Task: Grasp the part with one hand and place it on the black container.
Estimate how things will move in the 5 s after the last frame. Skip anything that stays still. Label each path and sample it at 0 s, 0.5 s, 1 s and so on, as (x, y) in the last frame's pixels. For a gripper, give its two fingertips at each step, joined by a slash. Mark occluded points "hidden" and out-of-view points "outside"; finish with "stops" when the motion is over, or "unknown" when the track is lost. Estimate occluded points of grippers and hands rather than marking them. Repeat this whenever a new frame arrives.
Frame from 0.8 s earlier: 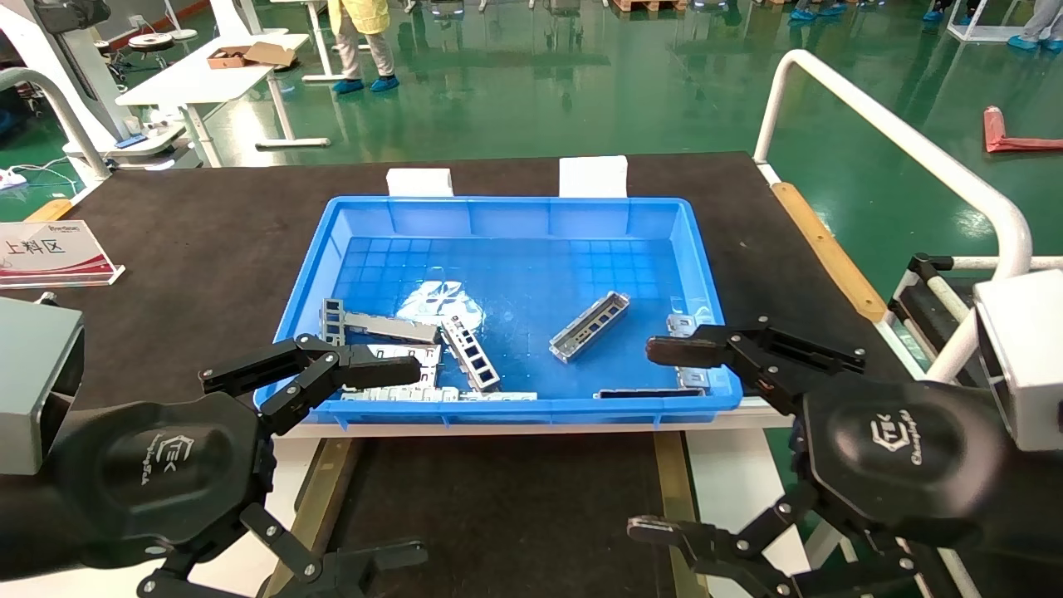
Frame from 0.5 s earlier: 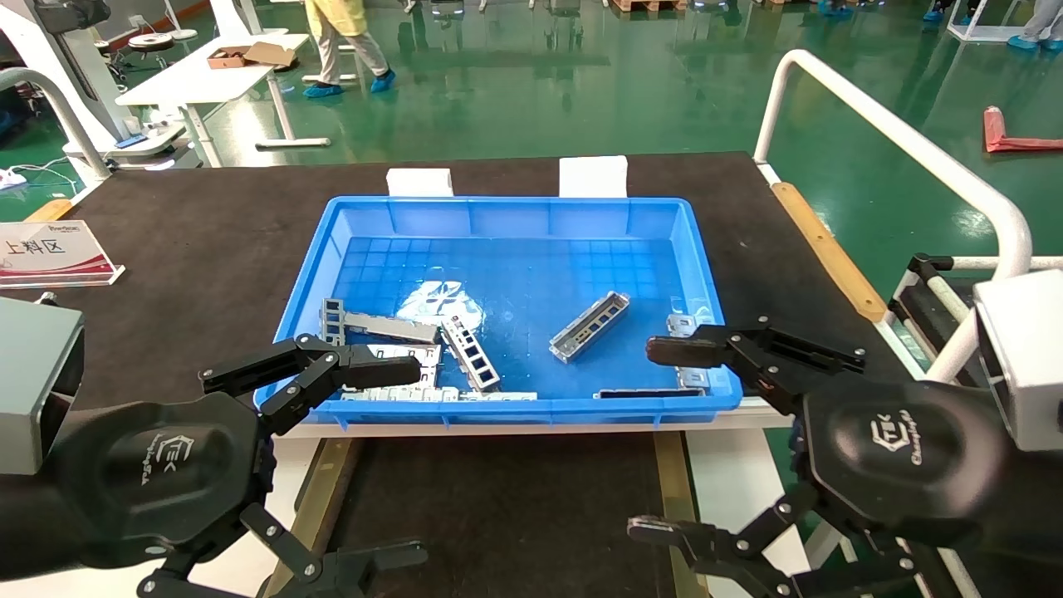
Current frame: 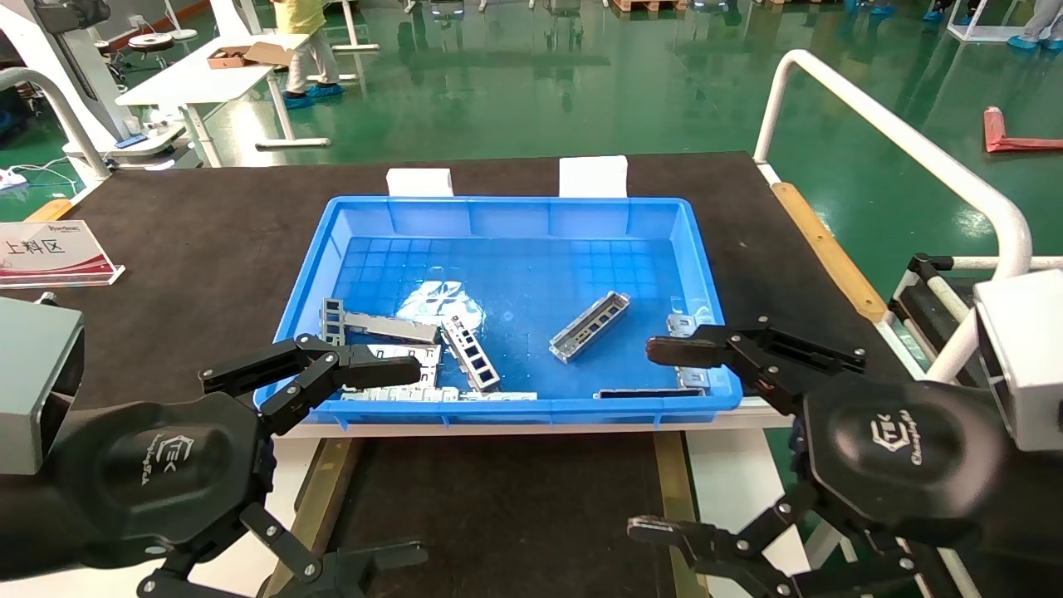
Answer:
robot's left gripper: (408, 527)/(405, 383) (410, 525)/(406, 384) (455, 476)/(441, 365) (526, 394)/(498, 322) (583, 343)/(546, 292) (596, 342)/(556, 300) (591, 352)/(551, 312) (587, 354)/(546, 317) (581, 353)/(545, 322) (573, 344)/(553, 327) (568, 333)/(557, 324)
robot's right gripper: (699, 511)/(702, 372) (699, 511)/(702, 372) (699, 511)/(702, 372) (699, 511)/(702, 372) (699, 511)/(702, 372) (699, 511)/(702, 372) (699, 511)/(702, 372) (698, 510)/(702, 373) (690, 498)/(694, 380) (676, 467)/(680, 400) (671, 441)/(672, 422)

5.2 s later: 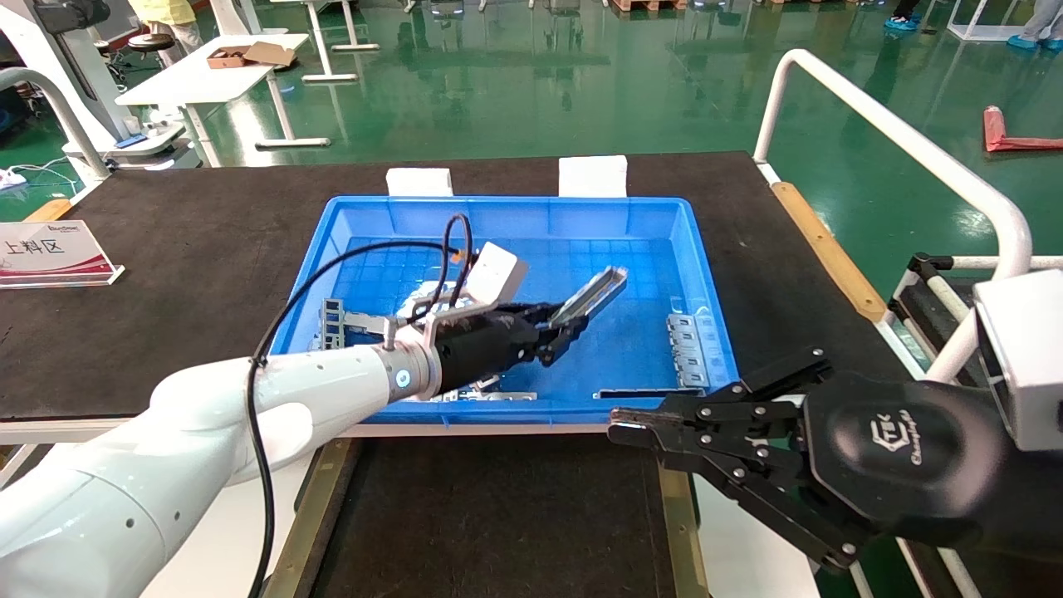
gray slotted metal part: (585, 302) (636, 252) (643, 334) (602, 488) (555, 552) (535, 513) stops
robot's left gripper: (573, 322)/(561, 313) (612, 284)/(599, 275) (612, 347)/(602, 335) (590, 495)/(578, 483) (546, 570)/(533, 564) (533, 538)/(520, 537) (530, 524)/(517, 525) (523, 526)/(511, 528) (526, 525)/(507, 527) (540, 534)/(504, 527) (534, 570)/(489, 537)
robot's right gripper: (671, 437)/(672, 426) (671, 435)/(672, 428) (671, 435)/(672, 428) (671, 435)/(672, 428) (671, 435)/(672, 428) (671, 435)/(672, 428) (671, 435)/(672, 428) (671, 435)/(672, 428) (671, 444)/(673, 419) (678, 473)/(682, 396) (693, 502)/(697, 377)

